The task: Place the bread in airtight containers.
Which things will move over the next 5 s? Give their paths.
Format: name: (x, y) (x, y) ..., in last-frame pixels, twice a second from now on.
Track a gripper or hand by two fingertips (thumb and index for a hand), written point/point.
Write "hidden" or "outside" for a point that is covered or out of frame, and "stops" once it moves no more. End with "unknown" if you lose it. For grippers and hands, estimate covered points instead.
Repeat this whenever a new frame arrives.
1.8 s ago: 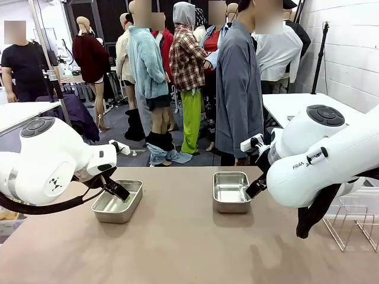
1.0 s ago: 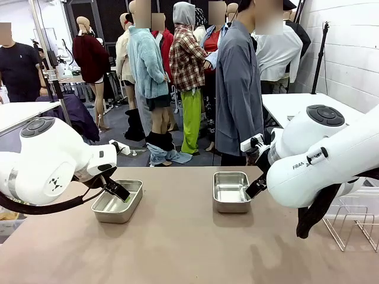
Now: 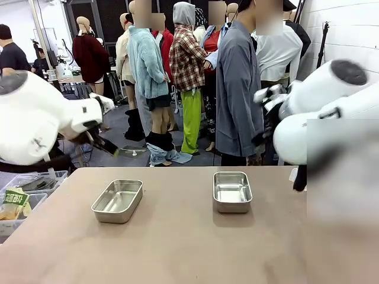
perforated metal tray: hidden hidden (325, 127) (304, 121) (266, 118) (227, 124) (203, 131) (184, 137) (183, 137) (184, 136) (186, 137)
metal tongs: hidden hidden (335, 130) (304, 125) (249, 120) (198, 123) (175, 130) (157, 135) (156, 135) (157, 134) (160, 134)
golden croissant: hidden hidden hidden hidden (261, 115) (220, 121) (199, 128) (182, 133) (181, 133) (183, 133) (185, 133)
golden croissant: hidden hidden hidden (302, 112) (278, 111) (246, 119) (226, 127) (209, 133) (209, 133) (210, 133) (212, 133)
hand on the left: (261, 163)/(258, 171) (309, 141)/(310, 149) (334, 128)/(337, 136) (300, 120)/(301, 131) (241, 112)/(239, 126) (190, 115)/(185, 128) (166, 120)/(160, 133) (147, 125)/(141, 137) (147, 125)/(140, 137) (150, 124)/(141, 135) (158, 125)/(147, 134)
hand on the right: outside outside (310, 105)/(307, 112) (306, 97)/(304, 107) (293, 95)/(292, 108) (268, 104)/(269, 118) (248, 117)/(250, 129) (232, 128)/(234, 137) stops
robot's left gripper: (117, 156)/(97, 145) (59, 140)/(33, 135) (31, 151)/(3, 151) stops
robot's right gripper: (278, 137)/(256, 147) (375, 109)/(342, 111) outside/(361, 134) outside/(364, 127) stops

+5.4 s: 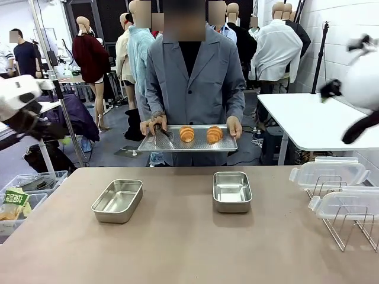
stainless steel container: (117, 201) (117, 201) (117, 201) (117, 201) (117, 201) (117, 201) (116, 201) (114, 200) (114, 200) (115, 194) (115, 188)
stainless steel container: (232, 192) (232, 192) (232, 192) (232, 192) (232, 192) (232, 192) (232, 192) (233, 192) (233, 192) (234, 186) (235, 179)
perforated metal tray: (188, 138) (190, 137) (188, 136) (183, 135) (183, 137) (181, 138) stops
metal tongs: (162, 135) (163, 134) (162, 132) (156, 132) (154, 135) (153, 135) stops
golden croissant: (187, 134) (188, 133) (187, 132) (182, 131) (180, 133) (179, 134) stops
golden croissant: (214, 134) (216, 134) (214, 133) (209, 132) (208, 133) stops
hand on the left: (165, 129)/(154, 134) (167, 129)/(155, 135) (167, 128)/(154, 133) (161, 127)/(149, 133) (160, 129)/(147, 135) (159, 131)/(146, 136) stops
hand on the right: (233, 133)/(236, 139) (233, 132)/(237, 139) (230, 128)/(234, 137) (227, 130)/(231, 137) (226, 131)/(230, 138) stops
robot's left gripper: (67, 142)/(43, 139) (92, 152)/(68, 153) (96, 163)/(72, 167) (111, 182)/(87, 184) (113, 194)/(90, 193) (112, 205)/(91, 204) (108, 205)/(97, 205) (102, 203)/(101, 203) stops
robot's right gripper: (351, 98)/(321, 99) (270, 123)/(245, 125) (261, 141)/(236, 143) (259, 170)/(235, 173) (262, 188)/(237, 188) (258, 195)/(235, 195) (253, 197)/(241, 197) (249, 196)/(248, 196) (250, 195)/(249, 195) stops

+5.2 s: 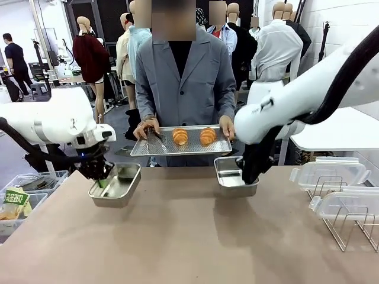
stainless steel container: (115, 185) (106, 172) stops
stainless steel container: (236, 176) (239, 162) stops
perforated metal tray: (182, 140) (182, 141) (183, 140) (182, 141) (182, 145) (187, 144) (194, 144) (196, 144) (194, 141) (187, 139) (179, 137)
metal tongs: (153, 137) (153, 137) (152, 133) (168, 118) (172, 126) (168, 111) (216, 129) (221, 135) (172, 131) (157, 132) (150, 134)
golden croissant: (180, 137) (180, 137) (180, 136) (179, 137) (179, 140) (178, 122) (228, 146) (235, 158) stops
golden croissant: (208, 136) (208, 137) (208, 136) (207, 137) (208, 138) (212, 138) (219, 135) (220, 135) (219, 135) (212, 134) (203, 133)
hand on the left: (159, 133)/(146, 138) (159, 133)/(146, 138) (157, 129)/(145, 133) (169, 115)/(159, 120) (171, 118)/(161, 123) (166, 106)/(158, 111) (208, 117)/(200, 124) (217, 124)/(205, 131) (173, 124)/(163, 130) (160, 126)/(149, 132) (155, 129)/(142, 134)
hand on the right: (226, 134)/(230, 141) (226, 135)/(230, 141) (227, 134)/(231, 140) (226, 135)/(230, 141) (227, 135)/(231, 141) (231, 135)/(235, 141) (235, 131)/(239, 138) (237, 131)/(242, 138) (237, 132)/(241, 138) (230, 131)/(234, 137) (221, 131)/(226, 137)
robot's left gripper: (103, 189)/(102, 189) (90, 171)/(89, 171) (92, 174)/(91, 174) stops
robot's right gripper: (252, 182)/(251, 182) (256, 164)/(255, 164) stops

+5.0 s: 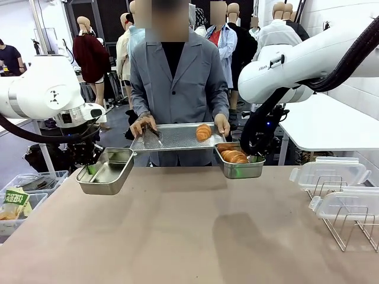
stainless steel container: (240, 160) (240, 163) (238, 172) (236, 188) (236, 192) (238, 194) stops
perforated metal tray: (179, 137) (177, 136) (180, 137) (182, 137) (180, 137) (179, 137) (179, 137) (179, 137) (178, 139) (177, 142) (176, 144)
metal tongs: (150, 134) (148, 133) (152, 133) (154, 133) (153, 134) (152, 134) (152, 134) (152, 134) (160, 132) (180, 127) (191, 125)
golden croissant: (234, 158) (234, 160) (233, 170) (232, 187) (233, 192) stops
hand on the left: (155, 129)/(142, 134) (153, 128)/(140, 133) (158, 128)/(145, 133) (161, 129)/(147, 133) (160, 129)/(147, 133) (159, 129)/(146, 133) (159, 129)/(145, 133) (159, 129)/(145, 133) (165, 126)/(152, 131) (181, 120)/(170, 127) (188, 116)/(180, 124)
robot's right gripper: (256, 165)/(255, 165) (256, 168)/(255, 168) (256, 173)/(255, 173) (252, 191)/(251, 191) (253, 195)/(252, 195) (266, 182)/(253, 182) (295, 150)/(269, 151) stops

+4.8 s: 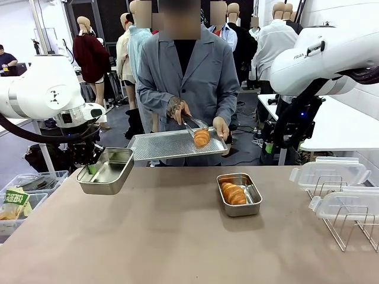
perforated metal tray: (176, 144) (178, 141) (179, 139) (180, 139) (182, 138) (184, 137) (186, 138) (183, 139) (178, 137) stops
metal tongs: (192, 124) (175, 117) (167, 120) (156, 131) (135, 139) (114, 148) (131, 126) (151, 130) stops
golden croissant: (201, 138) (184, 129) (173, 132) (159, 146) (135, 158) (110, 169) (113, 166) (110, 172) (110, 172) (110, 172) (111, 178)
hand on the left: (190, 116)/(180, 124) (174, 108)/(165, 116) (167, 112)/(158, 120) (159, 122)/(147, 128) (142, 128)/(127, 133) (124, 134)/(108, 137) (139, 119)/(125, 124) (156, 124)/(140, 130) (147, 125)/(133, 131) (141, 125)/(133, 133) (143, 125)/(135, 133)
hand on the right: (220, 135)/(224, 141) (222, 133)/(227, 139) (223, 132)/(228, 138) (224, 132)/(229, 138) (226, 131)/(231, 137) (228, 130)/(232, 136) (229, 131)/(233, 137) (227, 131)/(231, 137) (222, 131)/(226, 137) stops

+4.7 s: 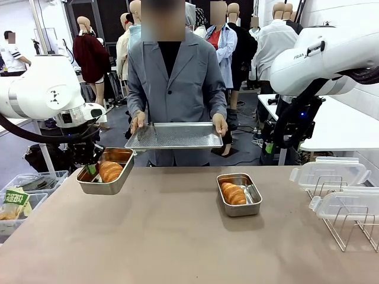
stainless steel container: (105, 171) (107, 181) (111, 192) (113, 198) stops
perforated metal tray: (174, 135) (179, 135) (185, 134) (187, 135) (187, 135) (187, 135) (187, 135) (198, 132) (243, 124) (293, 121) (316, 125)
metal tongs: (146, 130) (152, 130) (157, 129) (159, 130) (159, 130) (159, 131) (158, 131) (171, 129) (214, 125) hidden hidden
golden croissant: (110, 172) (111, 182) (115, 193) (117, 199) stops
hand on the left: (140, 125)/(132, 133) (144, 125)/(137, 133) (149, 126)/(142, 133) (152, 126)/(144, 133) (153, 127)/(144, 134) (152, 127)/(143, 134) (152, 127)/(143, 133) (163, 124)/(154, 132) (216, 119)/(212, 131) (284, 121)/(281, 128) (316, 127)/(317, 135)
hand on the right: (219, 131)/(223, 137) (223, 129)/(227, 135) (228, 128)/(232, 134) (230, 128)/(234, 134) (230, 128)/(235, 135) (230, 128)/(235, 135) (230, 128)/(234, 135) (236, 124)/(240, 130) (258, 110)/(262, 116) (277, 103)/(278, 112) outside
robot's left gripper: (92, 174)/(91, 174) (94, 183)/(93, 183) (100, 196)/(99, 196) (101, 201)/(99, 201) (97, 184)/(84, 183) (59, 154)/(37, 151) (50, 147)/(27, 144) stops

